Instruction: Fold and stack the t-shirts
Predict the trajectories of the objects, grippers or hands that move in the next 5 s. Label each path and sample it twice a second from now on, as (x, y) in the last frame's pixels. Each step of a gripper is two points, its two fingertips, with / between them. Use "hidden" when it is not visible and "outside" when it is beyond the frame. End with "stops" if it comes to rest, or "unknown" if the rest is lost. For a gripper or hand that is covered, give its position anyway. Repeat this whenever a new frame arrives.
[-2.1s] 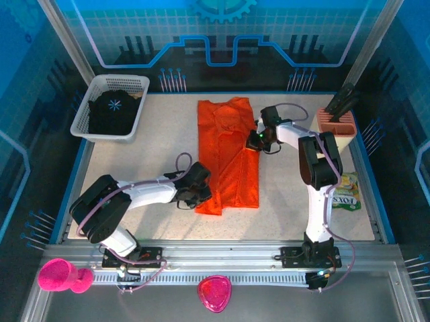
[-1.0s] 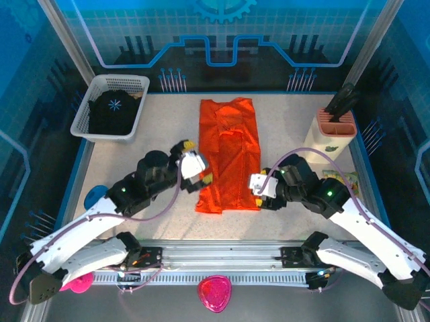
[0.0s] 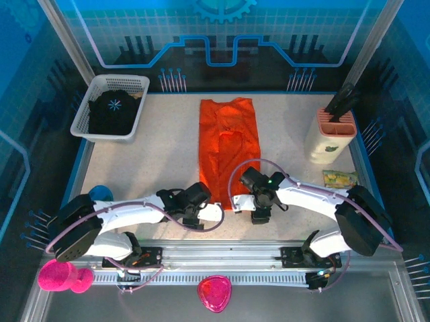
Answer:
orange t-shirt: (230, 156) (230, 156) (230, 156) (231, 157) (231, 159) (232, 154) (232, 150) (232, 147) stops
robot's left gripper: (205, 199)/(202, 223) (205, 202)/(203, 220) (206, 205)/(203, 219) (210, 206)/(210, 206) (205, 206)/(205, 206) (207, 187)/(207, 187) (206, 158)/(206, 159) (207, 147)/(207, 147) (205, 136)/(210, 149) (196, 121)/(208, 142) (203, 158)/(201, 182)
robot's right gripper: (256, 219)/(254, 204) (257, 218)/(256, 205) (257, 216)/(256, 205) (256, 212)/(256, 209) (259, 211)/(259, 211) (260, 201)/(260, 200) (260, 165)/(260, 165) (257, 153)/(257, 152) (257, 152)/(260, 146) (256, 142)/(263, 129) (261, 183)/(263, 169)

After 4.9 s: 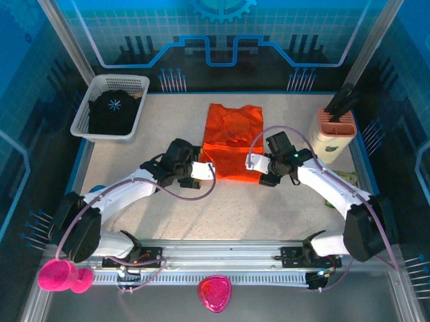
orange t-shirt: (232, 144) (232, 144) (233, 145) (236, 143) (235, 152) (233, 163) (233, 168) (234, 164) (234, 158) (233, 151) (233, 143)
robot's left gripper: (201, 154)/(200, 178) (209, 163)/(204, 183) (206, 168)/(203, 182) (203, 170)/(203, 170) (204, 176)/(204, 176) (200, 190)/(200, 191) (202, 176)/(202, 176) (209, 144)/(209, 144) (209, 135)/(209, 135) (210, 132)/(210, 132) (195, 115)/(208, 131)
robot's right gripper: (262, 179)/(264, 165) (258, 188)/(260, 175) (255, 185)/(256, 179) (254, 179)/(254, 179) (257, 188)/(257, 187) (260, 201)/(260, 201) (260, 188)/(260, 187) (265, 158)/(265, 158) (264, 138)/(264, 138) (260, 134)/(263, 131) (258, 127)/(267, 120)

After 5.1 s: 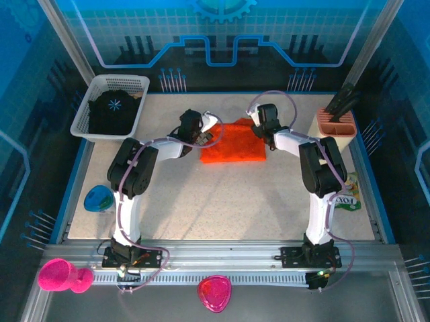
orange t-shirt: (233, 142) (233, 142) (233, 142) (233, 142) (233, 142) (233, 142) (233, 142) (231, 142) (232, 132) (230, 115) (228, 111)
robot's left gripper: (192, 114)/(206, 131) (174, 104)/(197, 113) (181, 128)/(200, 132) (183, 143)/(200, 141) (190, 146)/(210, 142) (196, 149)/(214, 145) (199, 153)/(213, 150) (206, 151)/(208, 151) (210, 140)/(210, 140) (207, 123)/(207, 123) (201, 114)/(209, 113)
robot's right gripper: (258, 126)/(267, 120) (256, 118)/(268, 116) (256, 130)/(268, 128) (257, 143)/(270, 141) (256, 152)/(270, 151) (254, 146)/(267, 146) (255, 150)/(264, 151) (253, 150)/(254, 150) (253, 140)/(254, 140) (252, 122)/(252, 122) (251, 121)/(251, 121)

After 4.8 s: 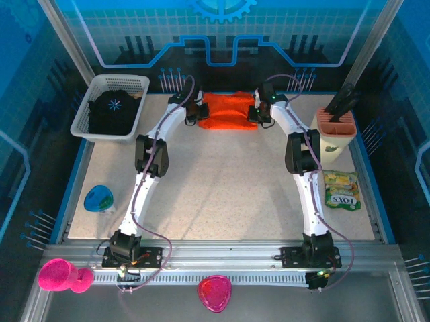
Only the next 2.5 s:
robot's left gripper: (204, 117)/(205, 116) (195, 114)/(213, 110) (183, 74)/(205, 73) (143, 120)/(169, 119) (134, 164)/(158, 162) (132, 152)/(154, 149)
robot's right gripper: (251, 121)/(251, 121) (247, 120)/(258, 121) (255, 101)/(277, 102) (279, 135)/(304, 132) (281, 160)/(305, 159) (280, 154)/(302, 152)

